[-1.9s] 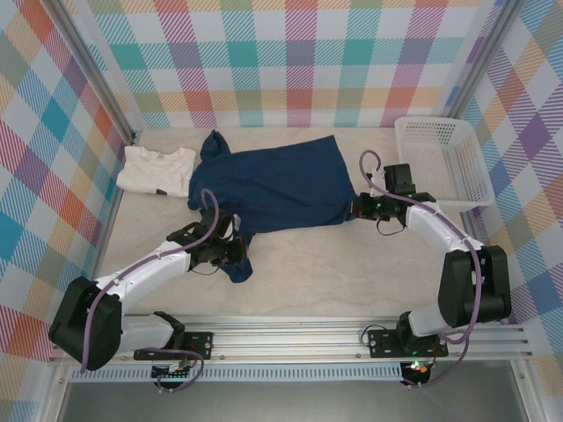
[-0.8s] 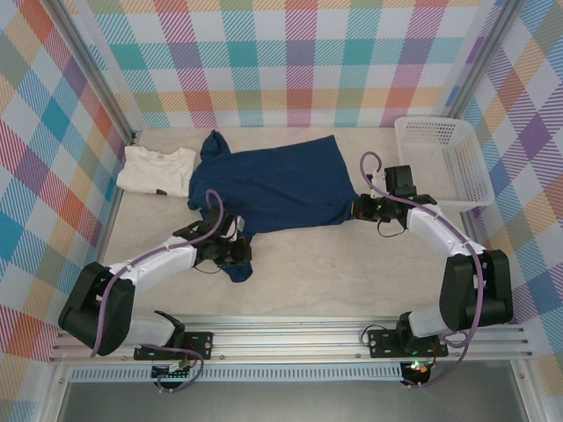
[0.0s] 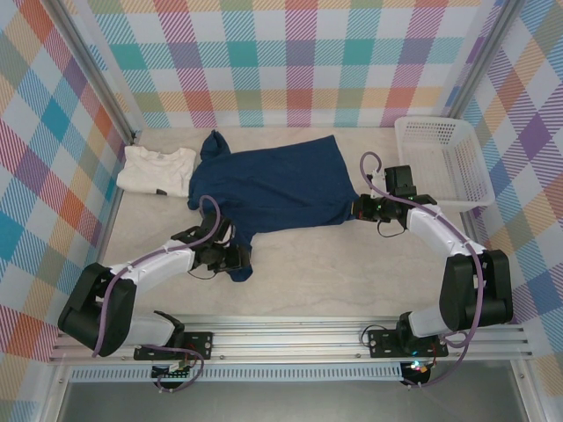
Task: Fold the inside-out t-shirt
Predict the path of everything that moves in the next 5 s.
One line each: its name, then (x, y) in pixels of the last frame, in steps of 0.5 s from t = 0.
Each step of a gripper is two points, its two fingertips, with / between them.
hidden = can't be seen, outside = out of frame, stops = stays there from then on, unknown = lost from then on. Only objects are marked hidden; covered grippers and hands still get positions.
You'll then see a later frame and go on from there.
navy blue t-shirt: (267, 193) (267, 192) (268, 193) (268, 194) (268, 194) (268, 194) (268, 187) (262, 183) (259, 191) (256, 201) (259, 187)
robot's left gripper: (232, 264)/(245, 261) (244, 255)/(245, 255) (274, 240)/(281, 242) (262, 265)/(276, 269) (272, 269)/(283, 271) (274, 266)/(277, 267) (262, 239)/(262, 239) (176, 185)/(176, 185) (150, 158)/(150, 158) (59, 114)/(59, 114) (141, 71)/(141, 71)
robot's right gripper: (353, 209)/(354, 209) (353, 209)/(354, 210) (352, 210)/(352, 210) (352, 212)/(352, 212) (350, 214)/(350, 214) (350, 214)/(350, 214) (355, 207)/(355, 207) (372, 165)/(372, 165) (384, 148)/(384, 148) (431, 132)/(431, 132) (391, 99)/(391, 99)

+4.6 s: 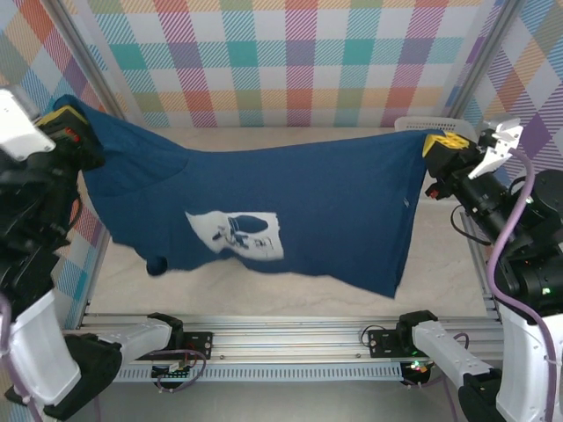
navy blue t-shirt: (256, 203) (259, 183) (257, 85) (268, 168) (272, 181) (275, 194) (278, 205) stops
robot's left gripper: (71, 107)/(71, 107) (143, 60)/(143, 60) (135, 34)/(135, 34) (208, 220)/(208, 219) (223, 260)/(223, 260) (212, 267)/(212, 267) (214, 298)/(216, 296) (205, 271)/(221, 262) (207, 251)/(220, 240) (210, 251)/(223, 242) (211, 248)/(224, 239)
robot's right gripper: (430, 132)/(430, 132) (382, 88)/(382, 88) (390, 30)/(390, 30) (376, 187)/(376, 187) (377, 227)/(377, 227) (390, 239)/(391, 239) (395, 245)/(401, 249) (298, 266)/(309, 263) (241, 304)/(249, 291) (243, 292)/(243, 292) (248, 295)/(251, 291)

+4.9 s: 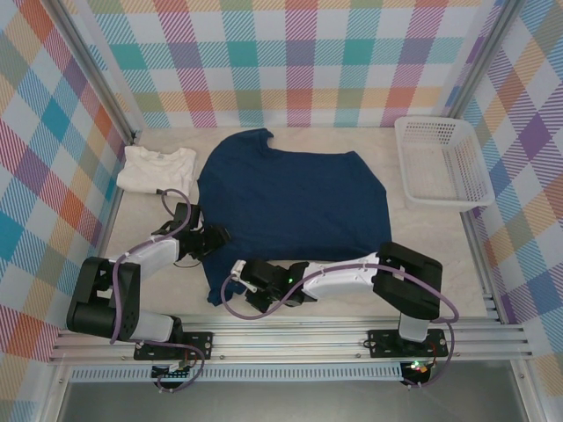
robot's left gripper: (211, 248)/(224, 239) (211, 247)/(225, 239) (211, 247)/(225, 239) (211, 246)/(225, 238) (208, 244)/(224, 235) (200, 270)/(214, 259) (213, 217)/(228, 208) (225, 179)/(240, 172) (234, 171)/(249, 165) (238, 163)/(253, 156) (222, 176)/(239, 168)
robot's right gripper: (250, 292)/(250, 292) (232, 297)/(238, 285) (242, 293)/(242, 293) (259, 299)/(259, 299) (252, 302)/(257, 293) (251, 268)/(258, 263) (299, 222)/(310, 219) (344, 176)/(357, 179) (352, 170)/(363, 175) (351, 155)/(362, 160) (357, 183)/(372, 188)

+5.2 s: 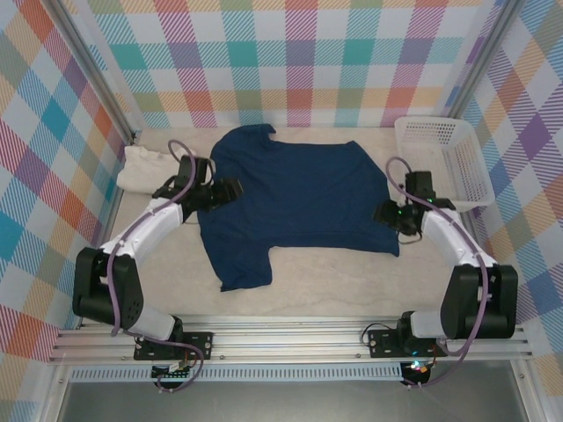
navy blue t-shirt: (282, 200) (282, 200) (282, 200) (282, 200) (282, 200) (282, 200) (282, 199) (283, 194) (286, 185) (287, 180) (287, 178)
robot's left gripper: (220, 198)/(238, 190) (221, 222)/(239, 214) (218, 221)/(236, 213) (205, 257)/(225, 249) (218, 284)/(233, 278) (222, 291)/(229, 289) (223, 286)/(223, 286) (212, 254)/(212, 254) (212, 202)/(213, 202) (213, 179)/(213, 179) (220, 170)/(220, 170)
robot's right gripper: (379, 217)/(394, 223) (393, 242)/(404, 251) (391, 250)/(400, 257) (395, 251)/(395, 251) (395, 248)/(395, 248) (394, 247)/(394, 247) (398, 243)/(398, 243) (402, 235)/(402, 235) (397, 206)/(397, 206) (391, 191)/(391, 191) (389, 187)/(389, 187)

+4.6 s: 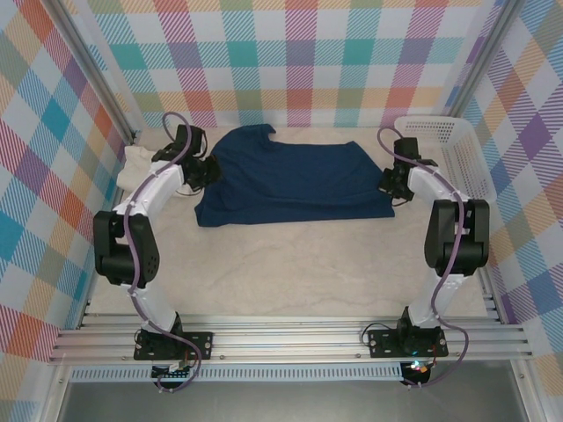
navy blue t-shirt: (287, 179) (287, 178) (287, 176) (287, 176) (287, 176) (288, 183) (288, 199) (289, 211) stops
robot's left gripper: (214, 177)/(214, 177) (220, 169)/(220, 169) (217, 165)/(217, 165) (211, 173)/(223, 166) (213, 204)/(226, 195) (210, 216)/(223, 209) (211, 250)/(225, 243) (225, 237)/(237, 231) (233, 230)/(237, 228) (239, 209)/(240, 209) (250, 190)/(255, 188)
robot's right gripper: (390, 190)/(390, 190) (389, 187)/(389, 187) (386, 182)/(387, 182) (371, 178)/(382, 180) (365, 194)/(377, 196) (378, 211)/(389, 211) (384, 231)/(397, 230) (357, 217)/(370, 216) stops

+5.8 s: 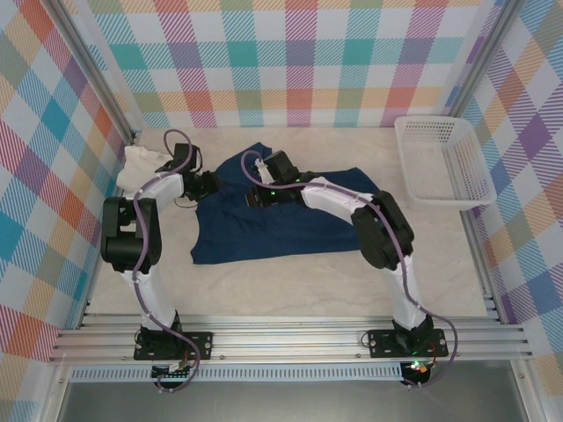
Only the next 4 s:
robot's left gripper: (208, 192)/(218, 187) (215, 192)/(224, 187) (219, 193)/(228, 188) (224, 190)/(226, 188) (226, 185)/(226, 184) (224, 180)/(225, 179) (209, 192)/(219, 186) (217, 247)/(228, 241) (205, 251)/(216, 244)
robot's right gripper: (251, 199)/(261, 195) (248, 201)/(257, 199) (245, 205)/(252, 203) (250, 203)/(250, 203) (255, 191)/(255, 191) (269, 181)/(269, 181) (285, 202)/(296, 201) (370, 223)/(384, 227) (383, 236)/(396, 240)

